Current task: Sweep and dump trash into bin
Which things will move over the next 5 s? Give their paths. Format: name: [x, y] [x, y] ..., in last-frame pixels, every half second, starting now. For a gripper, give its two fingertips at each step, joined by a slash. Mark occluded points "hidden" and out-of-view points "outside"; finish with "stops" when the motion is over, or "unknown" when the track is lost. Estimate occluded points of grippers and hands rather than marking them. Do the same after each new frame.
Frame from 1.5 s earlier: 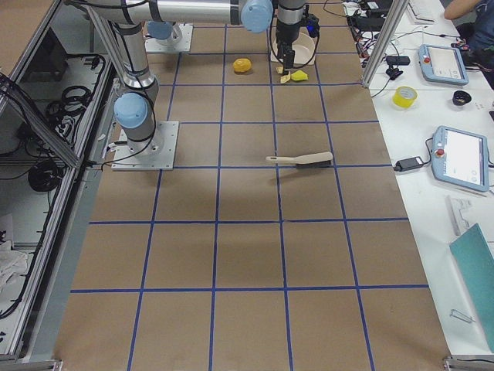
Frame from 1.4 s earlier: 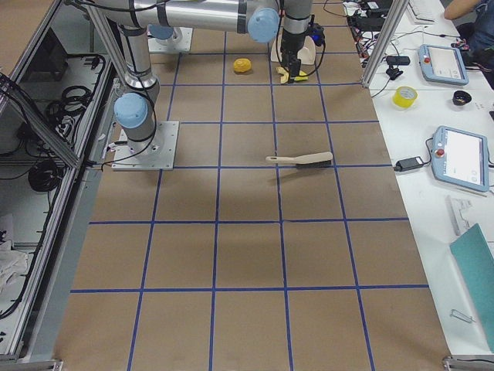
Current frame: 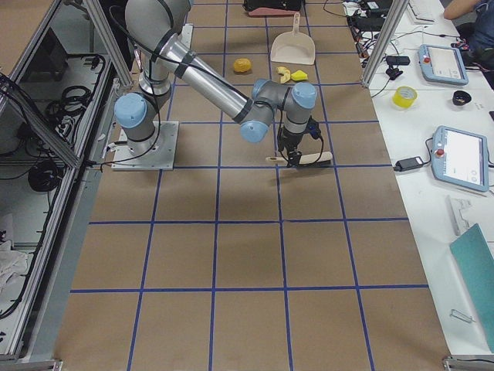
beige hand brush: [305, 160] [305, 160] [306, 157] [308, 152] [309, 147] [298, 120] [284, 91] [277, 78] [280, 64] [283, 50] [287, 50]
pale croissant piece: [284, 74] [284, 74] hidden hidden hidden hidden [284, 74] [285, 71] [287, 60] [289, 49] [290, 49]
yellow sponge piece: [299, 76] [299, 76] hidden hidden hidden hidden [299, 76] [300, 73] [303, 65] [305, 58] [303, 60]
robot's left gripper: [303, 8]/[288, 12] [304, 16]/[289, 19] [305, 20]/[289, 23] [303, 23]/[290, 26] [298, 26]/[292, 27] [296, 25]/[290, 26] [289, 26]/[283, 27] stops
robot's right gripper: [281, 152]/[289, 167] [278, 155]/[284, 168] [278, 158]/[282, 167] [279, 160]/[282, 165] [283, 152]/[285, 157] [275, 117]/[277, 121] [260, 85]/[260, 88] [255, 73]/[255, 76] [259, 61]/[258, 64] [262, 47]/[262, 51] [261, 44]/[261, 48]

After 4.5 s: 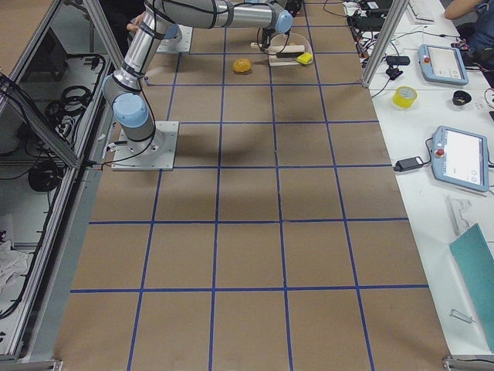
beige hand brush: [283, 50] [286, 50] [291, 53] [297, 61] [292, 57] [292, 62] [292, 69] [282, 75] [253, 76] [248, 67] [242, 57]
beige dustpan: [290, 46] [290, 46] [290, 46] [289, 46] [289, 46] [279, 46] [266, 45] [255, 44] [247, 45] stops
orange bread roll: [242, 66] [242, 66] [242, 66] [242, 66] [242, 66] [242, 66] [242, 66] [242, 66] [242, 64] [241, 57] [240, 49]
pale croissant piece: [289, 49] [290, 49] [290, 49] [290, 49] [289, 48] [278, 48] [265, 47] [253, 47] [245, 47] stops
yellow sponge piece: [305, 58] [304, 60] [302, 62] [302, 61] [297, 54] [286, 52] [274, 51] [262, 51] [254, 52] [254, 50] [254, 47]
robot's left gripper: [288, 27]/[283, 28] [288, 27]/[283, 27] [288, 27]/[283, 27] [288, 27]/[282, 28] [287, 27]/[282, 28] [285, 27]/[279, 27] [274, 23]/[269, 23] [256, 24]/[251, 24] [247, 25]/[241, 25] stops
robot's right gripper: [262, 48]/[262, 51] [260, 44]/[260, 48] [270, 53]/[271, 57] [277, 64]/[278, 67] [270, 57]/[271, 60] [275, 54]/[275, 58] [279, 58]/[279, 62] [259, 68]/[258, 72] [227, 65]/[226, 67] [213, 57]/[211, 60] [218, 53]/[218, 56]

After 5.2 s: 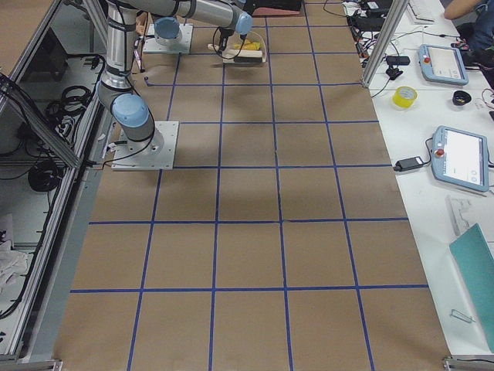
beige hand brush: [241, 54] [255, 59] [269, 65] [283, 84] [296, 117] [309, 150] [308, 153] [306, 155] stops
robot's left gripper: [246, 24]/[240, 24] [247, 22]/[242, 23] [249, 23]/[243, 23] [254, 15]/[249, 16] outside outside outside outside outside outside outside
robot's right gripper: [220, 50]/[219, 53] [226, 52]/[226, 56] [239, 58]/[239, 61] [266, 80]/[266, 84] [280, 125]/[280, 130] [283, 147]/[284, 152] [281, 153]/[282, 157] [281, 153]/[282, 159] [287, 146]/[289, 158] [296, 112]/[299, 129] [280, 68]/[282, 83]

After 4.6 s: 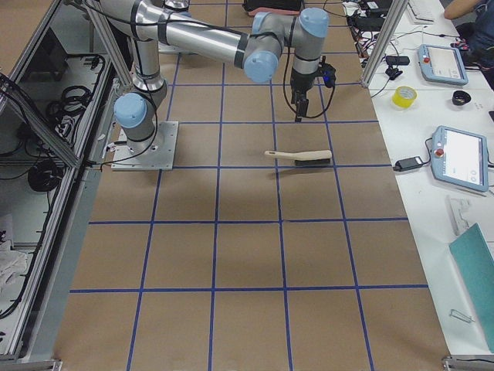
beige dustpan: hidden hidden hidden hidden hidden [304, 15] [299, 31] [294, 41] [293, 43] stops
robot's left gripper: outside outside outside outside outside outside [299, 16]/[293, 16] [295, 23]/[289, 23] [294, 25]/[288, 25] [302, 15]/[286, 18] [299, 4]/[285, 9]
robot's right gripper: [294, 103]/[298, 120] [277, 60]/[279, 75] [259, 43]/[260, 58] stops

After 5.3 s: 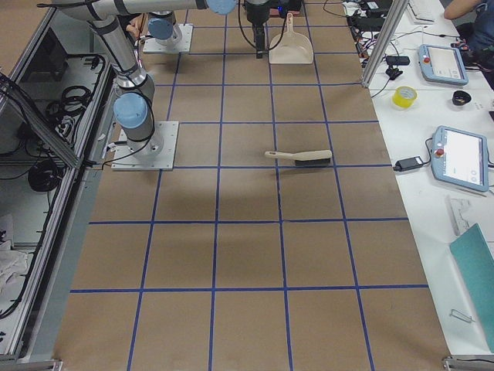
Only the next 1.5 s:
robot's left gripper: outside/[281, 4] outside outside outside

